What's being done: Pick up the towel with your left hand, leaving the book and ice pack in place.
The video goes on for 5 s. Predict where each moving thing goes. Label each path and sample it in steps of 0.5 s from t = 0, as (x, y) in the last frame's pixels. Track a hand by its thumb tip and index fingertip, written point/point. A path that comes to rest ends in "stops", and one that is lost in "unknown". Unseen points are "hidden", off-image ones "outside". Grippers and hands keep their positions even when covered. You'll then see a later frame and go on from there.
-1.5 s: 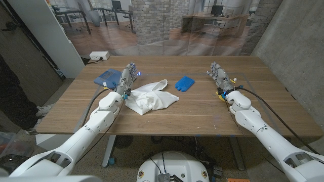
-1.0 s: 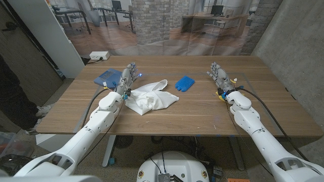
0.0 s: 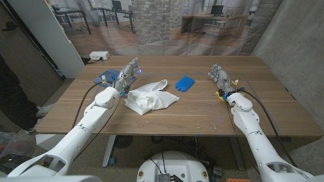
left robot hand: (140, 71)/(137, 59) (141, 69)/(140, 56) (142, 67)/(142, 54) (143, 65)/(144, 52) (144, 64)/(146, 51) (145, 63)/(148, 51) (146, 62)/(151, 50) (146, 61)/(153, 50) (147, 61)/(156, 51) (155, 62)/(158, 53) (159, 66)/(159, 56)

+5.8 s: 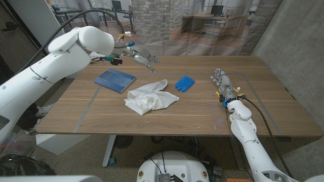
left robot hand: (156, 74)/(158, 61) (153, 77)/(158, 63) (151, 80)/(158, 65) (149, 83)/(158, 67) (148, 86)/(157, 69) (147, 88)/(156, 71) (146, 91)/(155, 73) (145, 93)/(154, 76) (144, 96)/(153, 78) (144, 98)/(152, 80) (145, 100)/(153, 83)

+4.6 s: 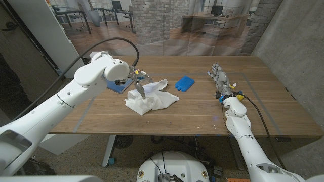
left robot hand: (144, 99)/(152, 81) (145, 100)/(153, 83) (144, 101)/(153, 85) (144, 102)/(152, 87) (145, 102)/(151, 89) (147, 103)/(150, 93) (146, 104)/(151, 95) (145, 101)/(150, 96) (146, 98)/(151, 94) (146, 94)/(151, 91) (146, 91)/(151, 88)

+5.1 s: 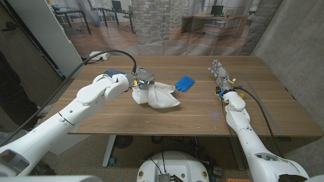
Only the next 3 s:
white towel: (156, 95) (157, 90) (158, 86) (159, 82) (159, 79) (160, 76) (161, 73)
left robot hand: (146, 90)/(151, 87) (145, 87)/(151, 84) (145, 83)/(150, 80) (145, 79)/(150, 76) (144, 76)/(150, 72) (145, 73)/(151, 69) (145, 69)/(151, 65)

